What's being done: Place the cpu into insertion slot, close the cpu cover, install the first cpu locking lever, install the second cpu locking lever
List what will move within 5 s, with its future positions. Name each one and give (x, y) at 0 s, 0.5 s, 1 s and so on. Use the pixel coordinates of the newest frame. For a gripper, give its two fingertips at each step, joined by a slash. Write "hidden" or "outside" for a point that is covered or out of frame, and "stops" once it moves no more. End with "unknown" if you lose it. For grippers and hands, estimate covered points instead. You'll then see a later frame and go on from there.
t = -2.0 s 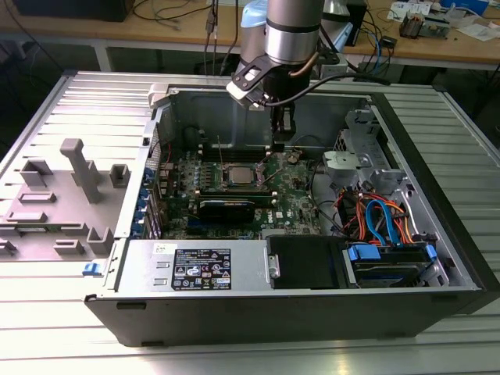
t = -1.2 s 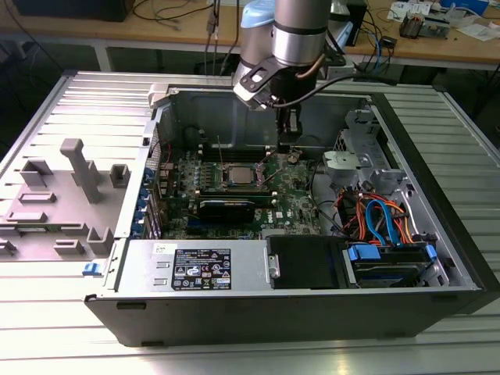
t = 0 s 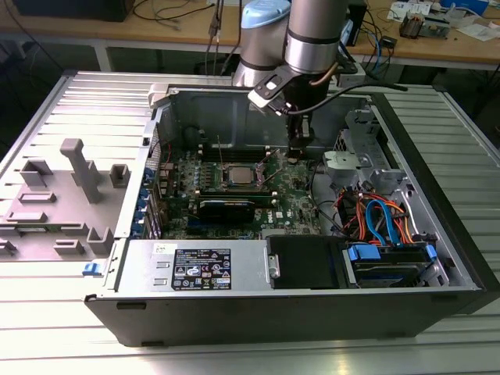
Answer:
gripper: (293, 157)/(293, 157) (293, 160)/(293, 159) (290, 160)/(290, 160) (287, 160)/(287, 160) (285, 160)/(285, 160) (285, 161)/(285, 160) (285, 161)/(285, 160) (282, 161)/(282, 160) (279, 160)/(279, 160) stops

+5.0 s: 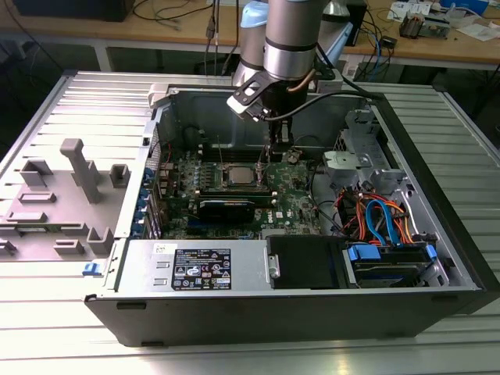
metal cpu socket cover: (262, 163) (262, 163) (260, 163) (254, 166) (244, 173) stops
gripper: (275, 160)/(275, 160) (273, 160)/(273, 160) (271, 160)/(271, 160) (268, 160)/(268, 160) (266, 160)/(266, 160) (263, 160)/(263, 160) (257, 161)/(257, 161) (251, 163)/(251, 163) (244, 166)/(244, 166) stops

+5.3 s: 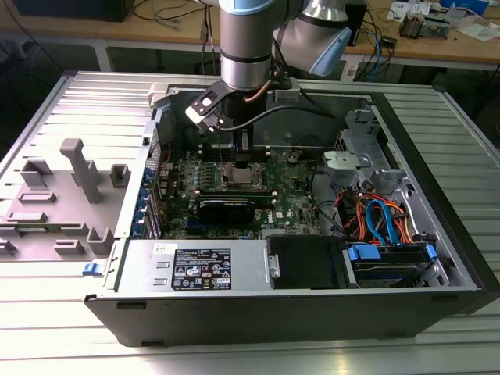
gripper: (241, 167)/(241, 167) (241, 167)/(241, 167) (235, 169)/(235, 169) (235, 169)/(235, 169) (235, 170)/(235, 169) (232, 171)/(232, 171) (231, 174)/(231, 173) (231, 175)/(231, 175) (232, 174)/(232, 173) (243, 174)/(243, 174) (243, 174)/(243, 174)

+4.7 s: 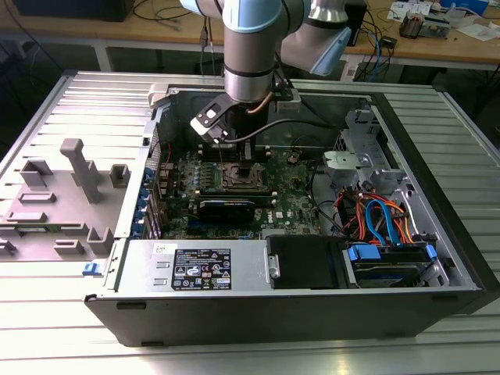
gripper: (243, 174)/(243, 174) (244, 174)/(244, 174) (244, 174)/(244, 174) (244, 174)/(244, 174) (244, 173)/(244, 172) (244, 169)/(244, 168) (245, 161)/(245, 161) (246, 155)/(246, 155) stops

